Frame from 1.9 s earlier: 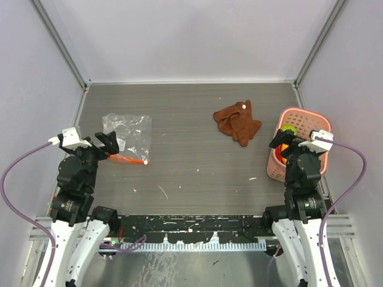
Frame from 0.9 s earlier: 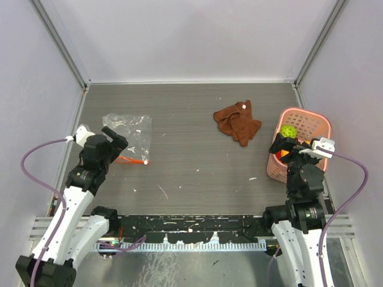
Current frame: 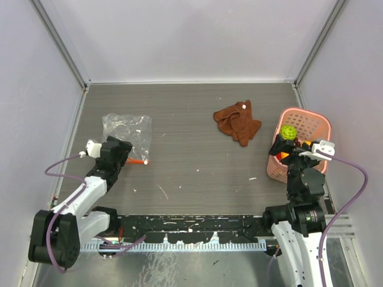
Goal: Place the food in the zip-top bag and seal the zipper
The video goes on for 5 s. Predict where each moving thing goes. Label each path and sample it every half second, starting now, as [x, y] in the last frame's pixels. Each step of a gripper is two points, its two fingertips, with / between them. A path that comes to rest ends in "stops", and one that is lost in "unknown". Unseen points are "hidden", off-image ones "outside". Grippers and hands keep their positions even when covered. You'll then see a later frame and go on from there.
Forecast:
clear zip-top bag with orange zipper: [127, 139] [129, 135] [133, 130] [135, 127] [159, 130] [176, 134] [182, 136] [185, 137] stops
robot's left gripper: [120, 159]/[127, 143] [124, 150]/[127, 143] [127, 141]/[128, 141] [134, 131]/[134, 131] [152, 135]/[153, 135] [167, 139]/[167, 138] [170, 141]/[171, 141] [173, 142]/[173, 142] [171, 145]/[173, 142] [155, 156]/[163, 144] [161, 161]/[168, 151]
robot's right gripper: [279, 134]/[303, 141] [276, 134]/[300, 141] [260, 135]/[282, 137] [239, 134]/[258, 131] [209, 142]/[227, 135] [185, 148]/[203, 137] [173, 155]/[188, 144] [176, 149]/[185, 143] [182, 148]/[182, 148] stops

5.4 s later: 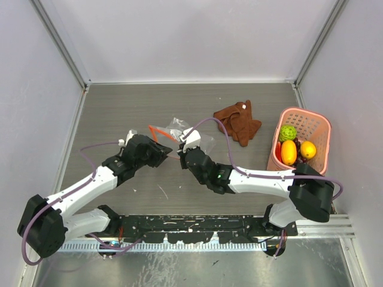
clear zip-top bag with orange zipper: [183, 140] [176, 137] [162, 132] [159, 135] [156, 134] [163, 140] [166, 140] [167, 138] stops
robot's left gripper: [167, 155]/[170, 150] [165, 153]/[165, 153] [156, 137]/[156, 136] [153, 136]/[153, 136] [141, 126]/[141, 126] [147, 138]/[149, 138] [156, 147]/[157, 147] [158, 143]/[159, 143] [160, 141]/[160, 141] [152, 139]/[152, 139] [153, 140]/[156, 139]
robot's right gripper: [180, 149]/[180, 149] [178, 150]/[180, 149] [169, 137]/[181, 133] [160, 123]/[176, 119] [175, 128]/[181, 127] [178, 136]/[181, 136] [179, 134]/[181, 134] [172, 135]/[189, 135] [170, 143]/[185, 143] [186, 144]/[187, 144] [186, 145]/[186, 145]

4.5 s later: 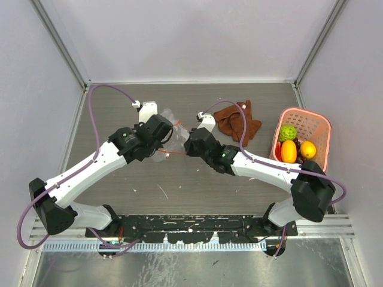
clear zip-top bag with orange zipper: [169, 136] [169, 138] [170, 139] [169, 141] [168, 142] [169, 141] [170, 141] [170, 142] stops
robot's left gripper: [152, 139]/[152, 139] [153, 140]/[156, 139] [156, 140]/[156, 140] [157, 140]/[157, 140] [159, 141]/[160, 141] [162, 141]/[163, 141] [164, 140]/[164, 140] stops
robot's right gripper: [186, 144]/[187, 144] [186, 145]/[186, 145] [187, 145]/[187, 145] [184, 144]/[193, 144] [201, 138]/[223, 135] [246, 122]/[270, 126] [281, 115]/[302, 126] [288, 122]/[303, 136] [280, 129]/[293, 142] [273, 126]/[286, 139] [274, 125]/[286, 136]

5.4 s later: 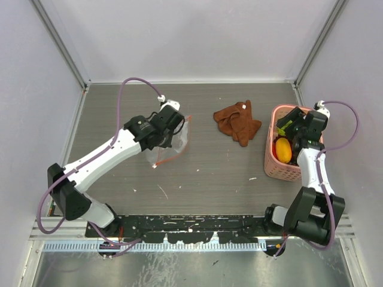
clear zip-top bag with orange zipper: [169, 141] [175, 139] [181, 138] [186, 137] [191, 137] [189, 139] [185, 142] [185, 142] [183, 141] stops
bumpy green fruit: [285, 127] [275, 124] [265, 121] [246, 118] [220, 118] [205, 126] [198, 138] [183, 150] [175, 150] [170, 150] [170, 150]
robot's left gripper: [163, 140]/[163, 140] [166, 139]/[166, 139] [174, 136]/[174, 136] [178, 137]/[178, 137] [186, 135]/[186, 135] [189, 135]/[189, 135] [191, 139]/[191, 140] [188, 140]/[188, 140] [176, 138]/[177, 138] stops
robot's right gripper: [280, 121]/[292, 132] [282, 119]/[297, 128] [266, 122]/[282, 127] [240, 120]/[254, 119] [216, 123]/[228, 116] [201, 132]/[212, 125] [198, 140]/[210, 133] [196, 135]/[212, 127] [210, 131]/[230, 126] [256, 125]/[279, 129] [281, 138]/[299, 146]

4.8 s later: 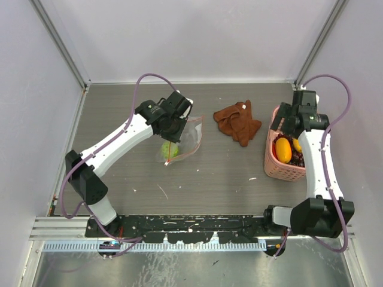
orange-yellow mango: [283, 150] [281, 149] [277, 149] [280, 144] [282, 134] [259, 127] [224, 130] [205, 136] [200, 137] [196, 138] [185, 146]
robot's right gripper: [277, 129]/[298, 137] [273, 144]/[291, 152] [267, 145]/[283, 153] [272, 143]/[285, 150] [277, 135]/[291, 142] [249, 121]/[264, 125] [211, 130]/[224, 132] [192, 139]/[204, 142] [185, 141]/[196, 144] [184, 138]/[195, 143] [184, 133]/[200, 141]

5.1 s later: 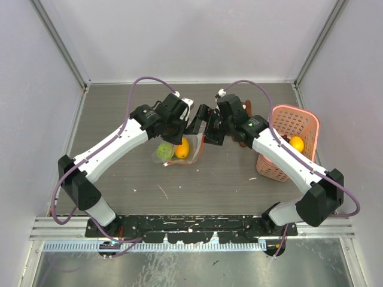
yellow lemon: [296, 145] [296, 145] [296, 145] [296, 145] [296, 145] [294, 144] hidden hidden hidden [274, 108] [244, 113]
robot's left gripper: [180, 143]/[181, 143] [177, 140]/[177, 141] [174, 139]/[174, 139] [173, 139]/[173, 139] [172, 138]/[172, 138] [170, 137]/[170, 137] stops
robot's right gripper: [185, 133]/[202, 140] [206, 126]/[227, 131] [256, 122]/[279, 129] [282, 134]/[302, 146] [286, 135]/[303, 146] [283, 140]/[300, 150] [287, 138]/[299, 145] [286, 133]/[298, 140] [286, 128]/[299, 136] [276, 115]/[290, 122] [236, 119]/[250, 122]

